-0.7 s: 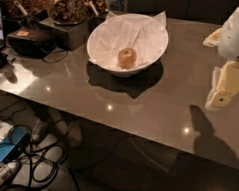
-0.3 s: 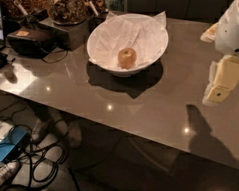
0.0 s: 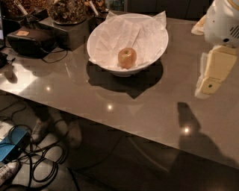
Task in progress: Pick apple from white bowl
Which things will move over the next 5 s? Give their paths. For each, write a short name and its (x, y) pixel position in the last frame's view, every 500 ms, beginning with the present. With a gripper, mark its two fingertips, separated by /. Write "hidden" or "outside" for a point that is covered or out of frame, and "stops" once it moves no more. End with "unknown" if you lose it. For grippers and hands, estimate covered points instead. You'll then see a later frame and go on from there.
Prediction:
robot gripper with yellow fingers: (202, 96)/(193, 31) (194, 90)/(183, 25) (179, 77)/(171, 18) (160, 61)/(157, 10) (148, 53)/(148, 8) (139, 49)/(143, 8) (128, 47)/(136, 12) (126, 50)/(133, 18) (125, 51)/(132, 23) (125, 53)/(132, 28) (125, 55)/(132, 31)

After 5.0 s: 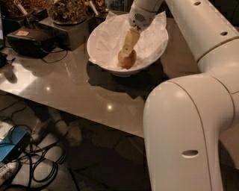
robot gripper with yellow fingers: (125, 55)/(132, 31) (125, 60)/(131, 36) (124, 65)/(131, 40) (124, 68)/(131, 43) (124, 68)/(130, 44) (122, 64)/(128, 40) (121, 64)/(127, 41) (122, 66)/(128, 43) (123, 68)/(128, 47) (124, 69)/(128, 52) (124, 68)/(128, 54)

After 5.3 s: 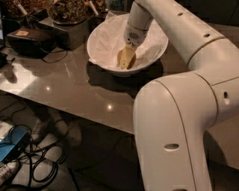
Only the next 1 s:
red-yellow apple: (127, 59) (124, 56) (121, 50)
robot gripper with yellow fingers: (124, 68)/(127, 54) (121, 67)/(125, 52) (118, 63)/(123, 46)

